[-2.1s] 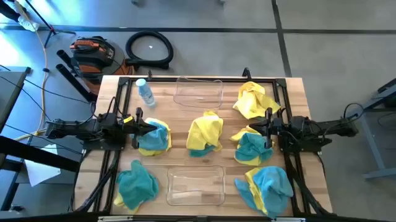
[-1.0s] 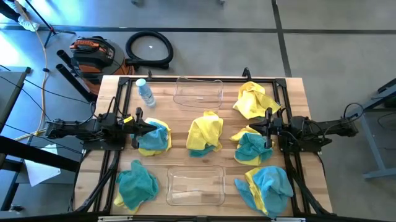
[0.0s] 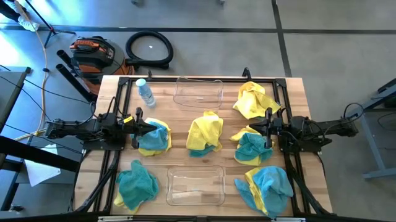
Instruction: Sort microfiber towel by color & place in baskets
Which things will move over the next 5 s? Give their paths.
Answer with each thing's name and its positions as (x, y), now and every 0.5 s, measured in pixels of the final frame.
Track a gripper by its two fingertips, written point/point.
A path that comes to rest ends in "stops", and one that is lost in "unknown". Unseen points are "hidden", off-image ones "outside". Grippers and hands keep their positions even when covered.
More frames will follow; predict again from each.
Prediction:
robot's right gripper: (249, 125)/(249, 125) (249, 125)/(249, 125) (249, 125)/(249, 125) (249, 125)/(249, 125) (247, 120)/(247, 120) (236, 116)/(236, 116) (215, 121)/(215, 120) (203, 123)/(204, 118) (206, 132)/(207, 127) (206, 135)/(206, 132) (206, 126)/(206, 125)

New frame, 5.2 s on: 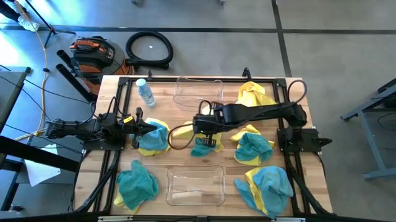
yellow microfiber towel: (198, 128) (193, 157) (190, 179) (191, 183) (192, 187) stops
robot's right gripper: (205, 126)/(205, 125) (203, 151)/(203, 151) (199, 178)/(199, 178) (195, 182)/(195, 182) (196, 183)/(196, 183) (194, 186)/(194, 185) (196, 188)/(196, 183) (197, 183)/(197, 178) (201, 170)/(201, 170) (209, 152)/(209, 152) (222, 139)/(222, 139)

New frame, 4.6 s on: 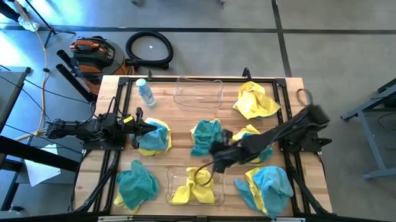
light blue microfiber towel: (152, 136) (152, 136) (152, 136) (152, 136) (152, 136) (151, 136) (150, 136) (150, 136) (174, 108) (194, 85) (199, 91)
robot's left gripper: (157, 128)/(157, 128) (157, 128)/(157, 128) (156, 127)/(156, 127) (154, 117)/(154, 117) (159, 125)/(159, 125) (160, 129)/(161, 132) (152, 132)/(154, 137) (152, 129)/(152, 129) (169, 99)/(169, 99) (192, 64)/(192, 64) (198, 83)/(198, 83)
robot's right gripper: (212, 149)/(212, 149) (222, 137)/(222, 137) (223, 135)/(223, 135) (223, 134)/(223, 134) (226, 133)/(226, 133) (229, 133)/(229, 133) stops

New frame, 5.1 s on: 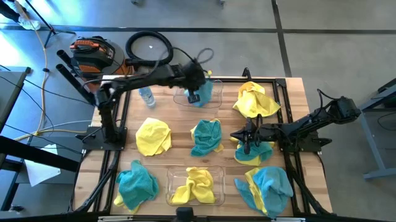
robot's left gripper: (198, 87)/(198, 87) (198, 99)/(198, 99) (197, 91)/(198, 95) (191, 95)/(192, 99) (186, 110)/(187, 115) (170, 117)/(171, 121) (166, 127)/(167, 131) (164, 124)/(165, 128) stops
robot's right gripper: (230, 135)/(230, 135) (230, 135)/(230, 135) (230, 135)/(230, 135) (230, 135)/(230, 135) (230, 135)/(230, 135) (230, 135)/(230, 135) (229, 133)/(229, 133) (230, 131)/(230, 131) (256, 140)/(256, 139) (253, 147)/(256, 142) (254, 147)/(254, 147)

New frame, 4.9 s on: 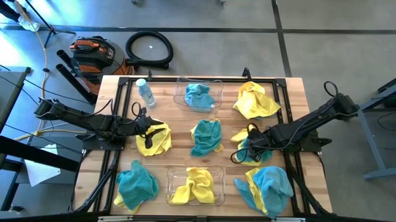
teal microfiber towel: (254, 149) (241, 130) (224, 107) (209, 92) stops
robot's left gripper: (164, 124)/(165, 129) (163, 122)/(164, 126) (163, 122)/(164, 126) (163, 121)/(164, 126) (163, 121)/(164, 126) (163, 121)/(164, 126) (163, 121)/(164, 126) (163, 122)/(164, 127) (161, 119)/(162, 124) (159, 123)/(161, 127) (156, 137)/(157, 142)
robot's right gripper: (255, 147)/(256, 146) (250, 133)/(250, 133) (229, 95)/(229, 95) (205, 78)/(205, 78) (200, 88)/(200, 88) (200, 99)/(203, 96) (205, 96)/(208, 92) (225, 106)/(226, 105) (238, 126)/(239, 126) (240, 138)/(240, 138) (241, 138)/(241, 138)

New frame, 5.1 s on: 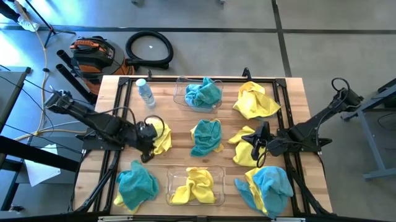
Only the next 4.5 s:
teal microfiber towel: (137, 187) (137, 187) (137, 187) (134, 189) (147, 154) (169, 127) (191, 100) (199, 90) stops
robot's left gripper: (155, 144)/(156, 148) (142, 173)/(144, 177) (139, 180)/(140, 183) (133, 178)/(133, 179) (147, 146)/(147, 146) (174, 103)/(174, 103) (192, 76)/(192, 76) (190, 86)/(190, 86) (189, 94)/(189, 94) (188, 91)/(189, 92)

